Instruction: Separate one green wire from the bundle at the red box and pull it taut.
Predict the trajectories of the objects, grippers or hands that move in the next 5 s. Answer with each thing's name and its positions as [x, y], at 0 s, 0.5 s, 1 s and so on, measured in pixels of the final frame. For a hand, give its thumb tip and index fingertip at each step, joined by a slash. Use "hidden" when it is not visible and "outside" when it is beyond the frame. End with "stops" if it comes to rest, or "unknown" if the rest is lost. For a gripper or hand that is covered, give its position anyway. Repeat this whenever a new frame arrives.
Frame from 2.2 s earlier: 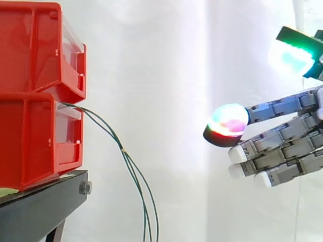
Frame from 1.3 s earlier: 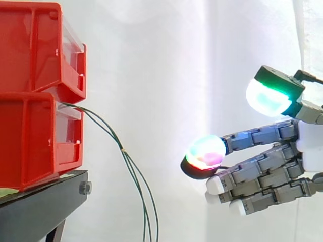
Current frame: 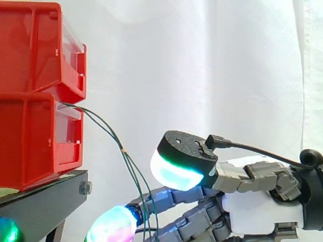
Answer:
green wire: [132, 161] [132, 161] [132, 161] [135, 161] [150, 154] [165, 148] [172, 144] [175, 141] [177, 140] stops
green wire: [129, 162] [129, 162] [129, 162] [132, 162] [147, 155] [162, 148] [170, 145] [172, 142] [174, 140] [176, 140] [178, 140]
green wire: [127, 163] [127, 163] [127, 163] [130, 163] [143, 156] [157, 149] [164, 146] [169, 143] [172, 141] [175, 141] [177, 140]
five-fingered robot hand: [171, 176]/[111, 222] [167, 180]/[116, 226] [175, 154]/[127, 203] [176, 145]/[130, 193] [171, 135]/[134, 172] [166, 124]/[138, 151] [165, 125]/[145, 143] [164, 124]/[150, 140] [167, 122]/[153, 138] [172, 126]/[157, 139] [177, 129]/[161, 139]

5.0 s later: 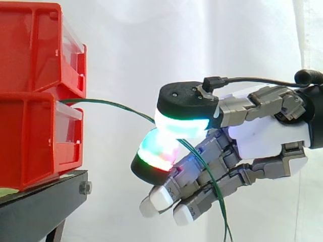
green wire: [179, 140] [186, 139] [188, 140] [188, 139] [189, 137] [190, 136] [193, 135] [199, 122] [200, 118] stops
green wire: [178, 140] [186, 140] [187, 140] [187, 139] [188, 138] [189, 136] [191, 136] [198, 123] [200, 119] stops
green wire: [177, 140] [182, 138] [183, 139] [184, 138] [185, 136] [186, 135] [188, 135] [194, 121] [196, 117] stops
five-fingered robot hand: [177, 129]/[161, 139] [180, 124]/[168, 141] [189, 134]/[171, 141] [191, 132]/[174, 142] [192, 127]/[177, 143] [192, 121]/[181, 144] [198, 130]/[181, 141] [193, 107]/[182, 127] [191, 100]/[183, 123] [190, 97]/[184, 123] [189, 95]/[184, 123]

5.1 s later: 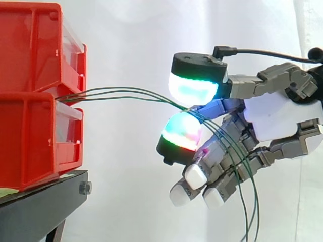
green wire: [201, 116] [202, 118] [204, 118] [207, 117] [210, 117] [210, 114] [205, 115] [207, 110] [210, 108] [212, 111] [208, 112]
green wire: [199, 117] [200, 118] [202, 119] [205, 118] [208, 117] [208, 113] [203, 115] [204, 110] [208, 109] [210, 111] [205, 111]
green wire: [196, 116] [199, 118] [201, 118] [203, 117] [205, 116] [205, 114] [199, 113] [201, 109] [205, 108] [207, 111] [186, 121]
five-fingered robot hand: [189, 95]/[184, 123] [195, 101]/[184, 123] [198, 103]/[185, 122] [198, 102]/[186, 121] [198, 101]/[187, 120] [193, 99]/[187, 119] [194, 92]/[187, 119] [203, 96]/[190, 115] [206, 98]/[193, 113] [205, 100]/[195, 116] [207, 100]/[195, 117]

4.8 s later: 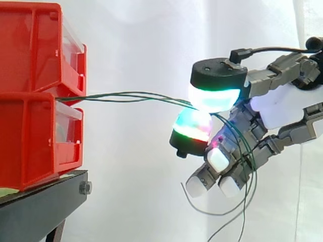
green wire: [209, 112] [206, 110] [205, 110] [206, 111] [206, 111] [204, 110] [204, 110] [206, 111] [207, 112] [207, 102] [203, 125]
green wire: [207, 112] [203, 109] [202, 108] [205, 111] [203, 113] [201, 118] [201, 119] [186, 123] [172, 127] [165, 127] [159, 135]
green wire: [203, 111] [159, 135] [141, 145] [142, 147] [140, 146] [136, 148] [136, 148] [133, 149] [130, 150] stops
five-fingered robot hand: [210, 103]/[195, 117] [204, 94]/[195, 116] [200, 92]/[195, 116] [204, 100]/[195, 117] [205, 100]/[195, 117] [209, 99]/[194, 117] [202, 98]/[194, 117] [203, 100]/[195, 118] [203, 102]/[196, 118] [201, 91]/[194, 108] [203, 116]/[196, 132]

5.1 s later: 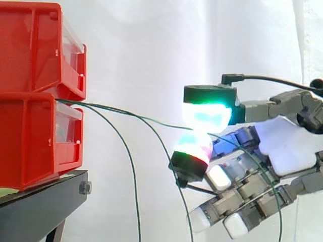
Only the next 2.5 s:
green wire: [202, 132] [198, 142] [195, 121] [194, 114] stops
green wire: [158, 137] [155, 139] [158, 130] [159, 126] stops
five-fingered robot hand: [204, 124]/[197, 139] [205, 135]/[194, 149] [201, 115]/[186, 128] [199, 109]/[183, 121] stops

